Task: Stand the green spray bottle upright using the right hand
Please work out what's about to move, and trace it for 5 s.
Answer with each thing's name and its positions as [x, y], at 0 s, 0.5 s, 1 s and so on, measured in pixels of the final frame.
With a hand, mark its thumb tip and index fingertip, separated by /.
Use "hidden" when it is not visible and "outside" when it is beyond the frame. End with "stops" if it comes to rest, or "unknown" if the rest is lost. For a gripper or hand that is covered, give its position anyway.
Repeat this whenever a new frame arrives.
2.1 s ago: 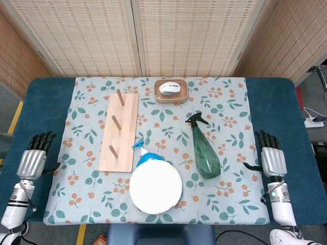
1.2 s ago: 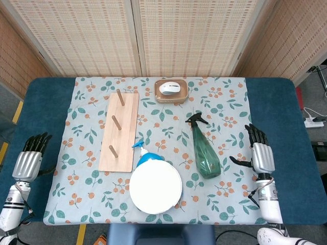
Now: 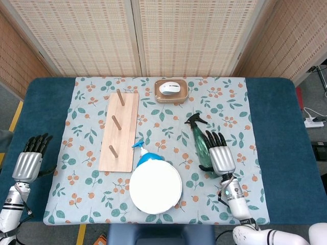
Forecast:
green spray bottle: [205, 151] [213, 149] [220, 145] [223, 140] stops
left hand: [57, 165]/[53, 136] [57, 165]/[54, 136] [58, 165]/[54, 136] [57, 165]/[53, 136] [58, 166]/[54, 136] [58, 166]/[55, 137] [58, 166]/[55, 136] [60, 167]/[57, 138] [63, 169]/[61, 139] [65, 170]/[64, 141] [65, 170]/[65, 141]
right hand: [199, 165]/[201, 134] [222, 170]/[218, 139] [240, 161]/[237, 131] [243, 152]/[239, 123] [229, 156]/[224, 126] [213, 151]/[209, 125] [204, 147]/[201, 127] [201, 145]/[199, 128] [200, 144]/[198, 126] [198, 143]/[197, 126] [197, 142]/[196, 126]

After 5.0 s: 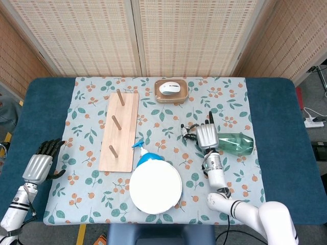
green spray bottle: [224, 141] [222, 140] [219, 140] [215, 137] [207, 135] [202, 134] [199, 134] [198, 135] [196, 135] stops
right hand: [197, 142]/[196, 126] [196, 140]/[198, 124] [194, 138]/[199, 125] [193, 136]/[199, 125] [191, 133]/[197, 127] [193, 133]/[201, 124] [199, 132]/[207, 122] [197, 132]/[206, 121] [195, 133]/[204, 120] [196, 135]/[205, 119] [199, 139]/[207, 115]

